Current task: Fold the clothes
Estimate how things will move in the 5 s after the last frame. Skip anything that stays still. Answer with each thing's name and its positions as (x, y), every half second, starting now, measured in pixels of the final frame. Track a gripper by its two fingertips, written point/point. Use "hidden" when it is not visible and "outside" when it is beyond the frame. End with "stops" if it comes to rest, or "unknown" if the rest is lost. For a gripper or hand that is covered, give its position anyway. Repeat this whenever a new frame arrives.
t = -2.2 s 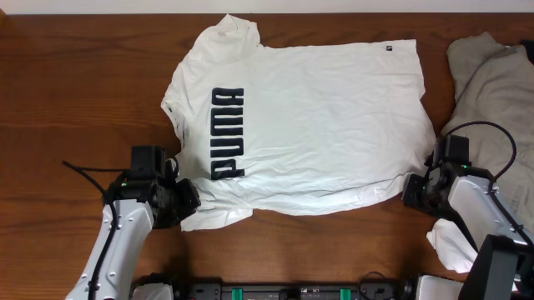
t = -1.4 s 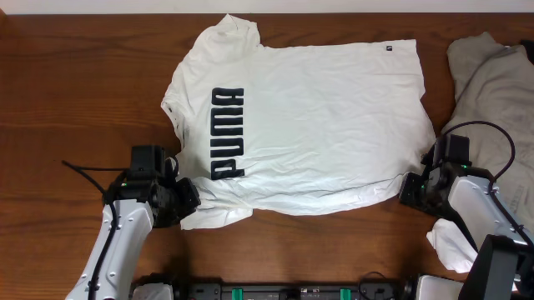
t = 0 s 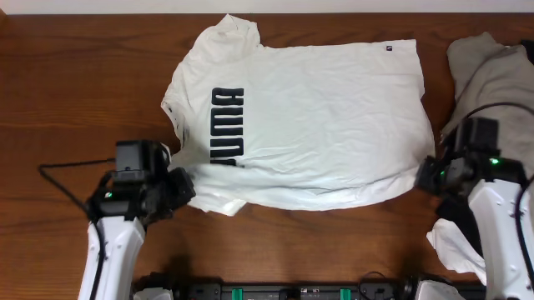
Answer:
white Puma T-shirt: (295, 123) (295, 121) (293, 129) (290, 134) (290, 136) (290, 136) (290, 136) (290, 136) (290, 133) (292, 130) (292, 124)
robot's left gripper: (189, 188)/(190, 187) (184, 187)/(185, 187) (186, 213)/(190, 211) (185, 228)/(194, 224) (185, 246)/(199, 235) (185, 244)/(200, 232) (191, 247)/(205, 236) (201, 241)/(202, 241) (196, 217)/(197, 217) (189, 202)/(190, 201) (157, 196)/(158, 195)
robot's right gripper: (427, 181)/(427, 181) (455, 179)/(455, 179) (456, 179)/(456, 179) (456, 179)/(456, 179) (456, 179)/(456, 179) (456, 179)/(456, 179) (456, 179)/(456, 179) (456, 179)/(456, 179) (456, 179)/(456, 179) (457, 180)/(457, 180) (471, 192)/(471, 192)

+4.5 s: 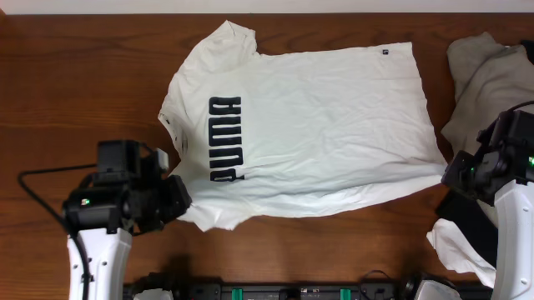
white Puma T-shirt: (292, 130) (292, 124) (292, 117) stops
robot's left gripper: (189, 202)/(190, 201) (157, 196)/(158, 195) (157, 164)/(158, 163) (161, 145)/(161, 145) (165, 137)/(165, 136) (174, 130)/(175, 129) (169, 130)/(170, 129) (165, 136)/(174, 130) (170, 176)/(183, 166) (173, 193)/(188, 180) (180, 185)/(182, 184)
robot's right gripper: (457, 180)/(457, 180) (471, 192)/(471, 192) (471, 175)/(471, 175) (460, 162)/(460, 162) (450, 151)/(450, 151) (442, 145)/(442, 145) (443, 140)/(443, 140) (435, 135)/(443, 140) (432, 144)/(439, 149) (416, 153)/(424, 157) (415, 153)/(423, 157)

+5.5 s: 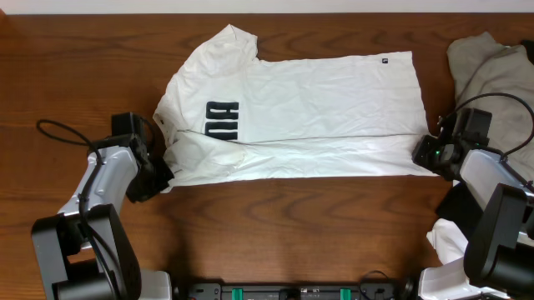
white Puma T-shirt: (290, 116) (290, 116) (290, 116) (289, 115) (288, 115) (287, 116) (286, 117) (286, 117) (286, 120) (287, 131) (288, 142)
robot's left gripper: (156, 189)/(161, 186) (154, 179)/(155, 179) (154, 184)/(163, 179) (153, 167)/(154, 167) (130, 169)/(134, 167) (119, 175)/(131, 170) (143, 149)/(156, 143) (167, 167)/(178, 161) (147, 168)/(157, 162) (146, 182)/(157, 176) (147, 205)/(162, 195)
robot's right gripper: (416, 153)/(423, 157) (416, 153)/(424, 157) (416, 153)/(424, 157) (416, 153)/(424, 157) (416, 153)/(424, 157) (416, 154)/(424, 158) (417, 154)/(425, 159) (417, 155)/(425, 159) (417, 155)/(425, 160) (414, 160)/(424, 165) (420, 186)/(432, 193)

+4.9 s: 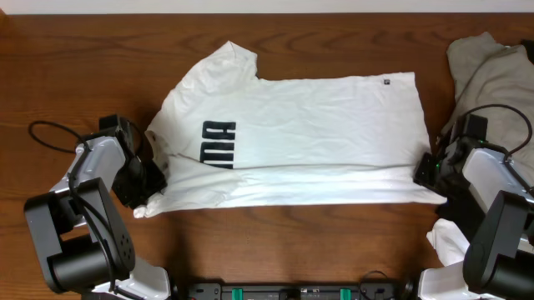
robot's left gripper: (146, 202)/(161, 192) (152, 210)/(161, 203) (133, 177)/(151, 164) (140, 121)/(176, 110) (180, 67)/(216, 64) (190, 61)/(221, 62) (200, 66)/(223, 68) (208, 72)/(214, 72) (209, 79)/(212, 79) (209, 84)/(212, 84) (209, 84)/(212, 84)
robot's right gripper: (417, 182)/(429, 188) (419, 187)/(433, 195) (429, 160)/(444, 170) (432, 126)/(453, 134) (426, 128)/(447, 134) (424, 130)/(445, 137) (424, 130)/(445, 137) (424, 131)/(445, 137) (434, 102)/(452, 106) (401, 87)/(424, 90) (399, 86)/(421, 89)

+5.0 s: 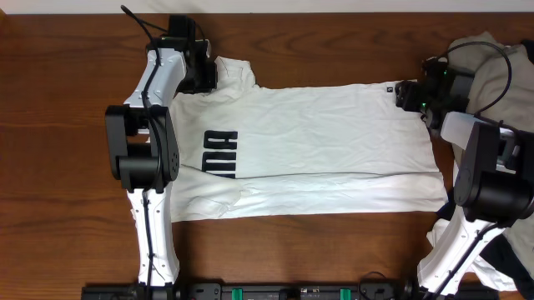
white Puma T-shirt: (289, 148) (289, 148) (289, 149) (290, 151) (290, 160) (290, 168) (290, 172) (291, 174) stops
robot's left gripper: (209, 84)/(212, 84) (209, 84)/(213, 84) (208, 86)/(210, 86) (203, 85)/(204, 85) (195, 105)/(196, 105) (189, 119)/(190, 119) (179, 132)/(180, 132) (187, 147)/(188, 146) (191, 176)/(192, 175) (187, 183)/(188, 182) (179, 187)/(190, 182)
robot's right gripper: (399, 86)/(421, 89) (411, 87)/(413, 88) (416, 88)/(416, 88) (428, 85)/(428, 85) (438, 117)/(438, 118) (443, 132)/(444, 133) (439, 143)/(439, 143) stops

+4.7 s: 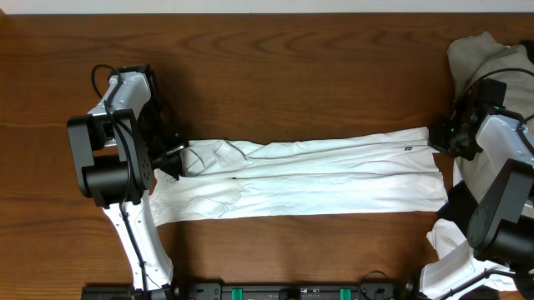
robot's right gripper: (438, 145)/(439, 145) (437, 146)/(440, 148) (432, 158)/(439, 161) (429, 160)/(446, 168) (427, 173)/(446, 184) (429, 175)/(448, 185) (426, 181)/(435, 186) (426, 184)/(438, 191) (431, 181)/(445, 188) stops

